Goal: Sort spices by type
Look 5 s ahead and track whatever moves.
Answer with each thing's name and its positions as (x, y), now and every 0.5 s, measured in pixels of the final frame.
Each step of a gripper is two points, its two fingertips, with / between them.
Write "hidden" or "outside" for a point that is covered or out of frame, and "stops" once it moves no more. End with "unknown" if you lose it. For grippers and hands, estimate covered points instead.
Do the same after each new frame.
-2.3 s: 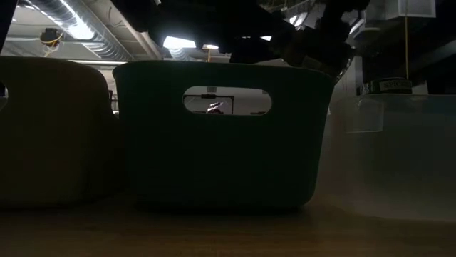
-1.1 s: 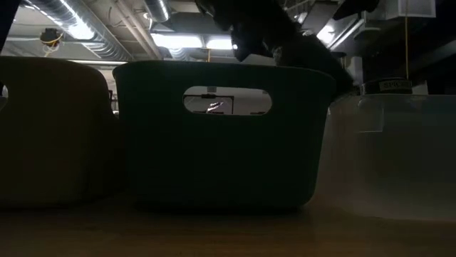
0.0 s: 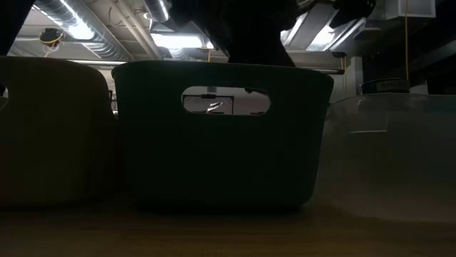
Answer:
left gripper: (289, 125)/(271, 127) (300, 110)/(283, 113) (274, 29)/(262, 34) (248, 23)/(243, 34) (241, 31)/(238, 43) (242, 34)/(239, 46) (243, 38)/(241, 50) (244, 37)/(242, 49) (232, 26)/(231, 39) (198, 26)/(196, 39) (211, 36)/(208, 50)
right gripper: (329, 25)/(333, 28) (336, 32)/(341, 35) (342, 71)/(348, 77) (311, 99)/(326, 106) (294, 121)/(315, 126) (295, 125)/(314, 130) (296, 128)/(311, 133) (292, 137)/(301, 140) (292, 138)/(298, 141) (285, 114)/(291, 118) (266, 92)/(270, 97)

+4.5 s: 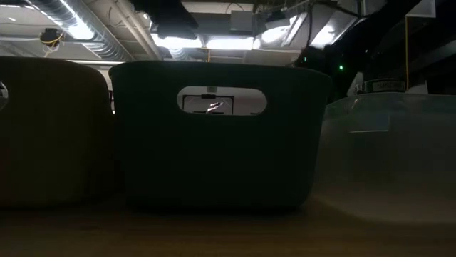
orange-brown spice packet: hidden hidden hidden (229, 59) (229, 58) (229, 57) (229, 51) (227, 36) (218, 20) (184, 49) (184, 80)
left gripper: (198, 26)/(196, 39) (211, 36)/(208, 50) (224, 45)/(221, 61) (232, 51)/(229, 66) (234, 50)/(231, 65) (235, 52)/(232, 63) (234, 47)/(231, 54) (230, 29)/(227, 36) (214, 8)/(210, 14) (179, 30)/(173, 34) (180, 64)/(172, 67)
right gripper: (285, 114)/(291, 118) (266, 92)/(270, 97) (247, 70)/(250, 75) (235, 56)/(238, 62) (236, 55)/(239, 61) (237, 54)/(240, 62) (241, 51)/(246, 62) (254, 48)/(260, 57) (264, 54)/(272, 62) (264, 69)/(275, 77) (264, 69)/(275, 77)

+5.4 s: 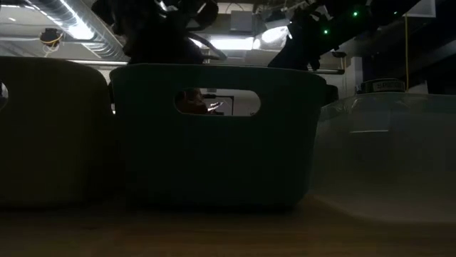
left gripper: (187, 91)/(175, 94) (194, 84)/(173, 88) (201, 77)/(172, 82) (205, 80)/(178, 86) (208, 89)/(189, 97) (210, 99)/(197, 108) (214, 114)/(197, 122) (217, 128)/(196, 136) (214, 132)/(199, 137) (209, 128)/(203, 132) (213, 77)/(206, 80)

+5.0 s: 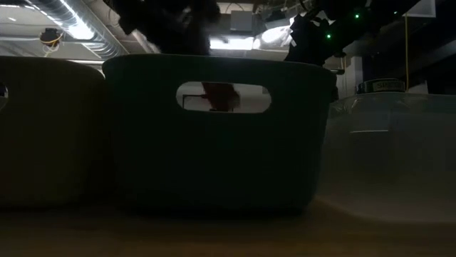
red spice packet: (218, 91) (208, 85) (196, 87) (198, 93) (202, 102) stops
left gripper: (213, 77)/(206, 80) (203, 71)/(195, 74) (195, 74)/(186, 77) (201, 77)/(185, 80) (217, 73)/(191, 77) (233, 83)/(199, 85) (218, 106)/(188, 110) (201, 122)/(174, 126) (195, 132)/(171, 135) (192, 138)/(178, 140) (189, 139)/(182, 141)

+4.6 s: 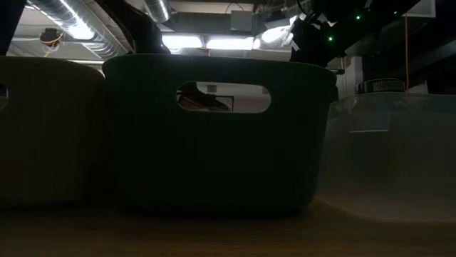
dark brown spice packet: hidden hidden hidden (211, 77) (219, 59) (222, 51) (221, 54) (221, 56) (225, 69) (228, 72) (225, 63)
left gripper: (191, 139)/(180, 141) (189, 139)/(182, 141) (187, 123)/(180, 126) (209, 76)/(202, 79) (217, 56)/(211, 61) (221, 49)/(215, 54) (219, 50)/(214, 55) (219, 50)/(212, 57) (217, 63)/(201, 72) (216, 72)/(205, 79) (218, 59)/(209, 66)
right gripper: (274, 77)/(284, 84) (274, 77)/(284, 84) (274, 74)/(284, 81) (260, 46)/(268, 49) (243, 29)/(248, 37) (234, 21)/(239, 33) (219, 37)/(224, 46) (219, 40)/(222, 46) (225, 55)/(228, 60) (232, 61)/(236, 66) (232, 51)/(236, 56)

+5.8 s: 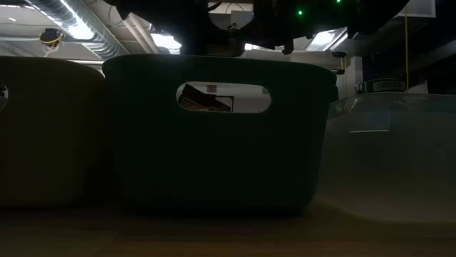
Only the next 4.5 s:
dark brown spice packet: (222, 49) (214, 47) (206, 44) (196, 43) (172, 44) (148, 44) (145, 63) hidden hidden hidden
left gripper: (222, 39)/(216, 46) (214, 37)/(208, 43) (206, 35)/(200, 41) (196, 33)/(188, 39) (175, 32)/(164, 36) (154, 30)/(140, 33) (165, 43)/(128, 44) (182, 68)/(151, 70) (190, 84)/(162, 88) (198, 101)/(172, 107)
right gripper: (232, 34)/(235, 41) (233, 40)/(238, 45) (234, 45)/(241, 49) (236, 51)/(245, 54) (241, 58)/(252, 62) (246, 64)/(259, 70) (252, 67)/(266, 73) (256, 70)/(271, 76) stops

